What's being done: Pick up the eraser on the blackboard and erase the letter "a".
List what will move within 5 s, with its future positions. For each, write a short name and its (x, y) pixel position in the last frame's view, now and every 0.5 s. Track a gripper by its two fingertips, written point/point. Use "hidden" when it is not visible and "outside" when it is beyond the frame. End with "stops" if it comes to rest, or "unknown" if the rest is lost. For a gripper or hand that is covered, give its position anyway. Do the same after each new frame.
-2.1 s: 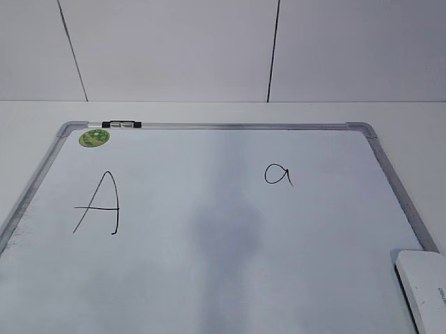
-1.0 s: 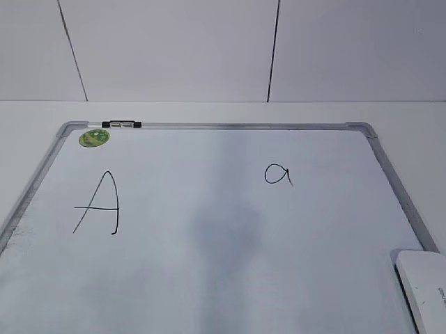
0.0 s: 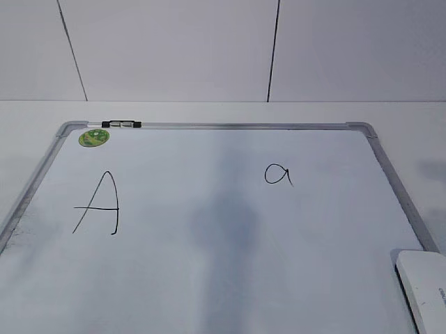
robot's left gripper: outside outside outside (5, 160)/(22, 161) (22, 171)/(38, 173) (28, 185)/(43, 187) (31, 190)/(46, 191) (38, 190)/(40, 190) stops

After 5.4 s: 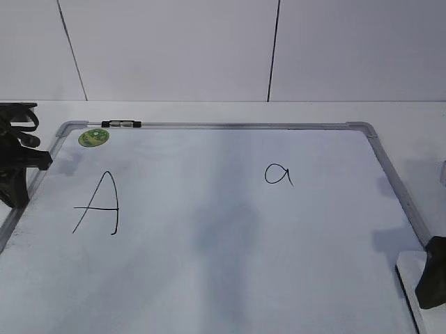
white board eraser: (432, 296) (432, 296) (432, 296) (432, 296) (432, 296) (432, 296) (433, 295) (422, 272) (390, 210) (355, 171) (320, 171)
robot's right gripper: (428, 305)/outside (410, 306)/outside (416, 305)/outside (411, 308)/outside (416, 308)/outside (415, 307)/outside (416, 307)/outside (413, 281)/outside (384, 183)/(424, 183) (322, 166)/(356, 164) (300, 171)/(330, 168)

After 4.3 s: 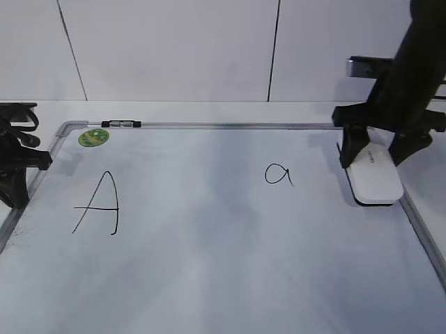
white board eraser: (370, 170) (328, 171) (322, 169) (325, 165) (328, 162) (300, 169) (273, 177) (263, 159) (308, 151) (361, 164) (382, 171)
robot's right gripper: (350, 165)/(386, 164) (301, 170)/(332, 167) (267, 178)/(297, 172) (232, 191)/(262, 183) (313, 163)/(344, 160) (281, 170)/(311, 163) (241, 184)/(270, 174) (239, 152)/(270, 145) (280, 129)/(313, 129) (344, 161)/(380, 161) (375, 160)/(410, 162)

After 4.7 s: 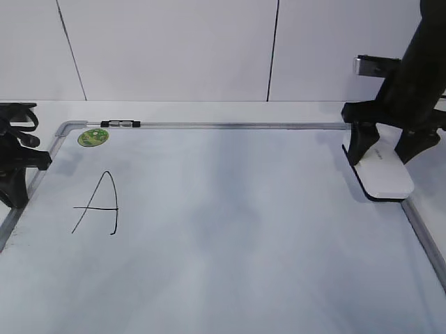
white board eraser: (378, 168) (384, 172) (390, 177) (389, 181) (387, 184) (383, 188) stops
robot's left gripper: (38, 191)/(40, 191) (38, 191)/(40, 191) (39, 190)/(40, 190) (40, 190)/(42, 190) (41, 190)/(42, 190) (41, 190)/(42, 190) (41, 190)/(42, 190) (36, 184)/(53, 185) (17, 158)/(37, 159) outside/(18, 114) outside
robot's right gripper: (357, 163)/(392, 163) (375, 162)/(409, 163) (371, 173)/(405, 174) (369, 172)/(402, 172) (368, 180)/(401, 180) (365, 181)/(403, 182) (366, 147)/(403, 148) (370, 120)/(407, 123) (388, 87)/(427, 92) (403, 72)/(445, 82) outside

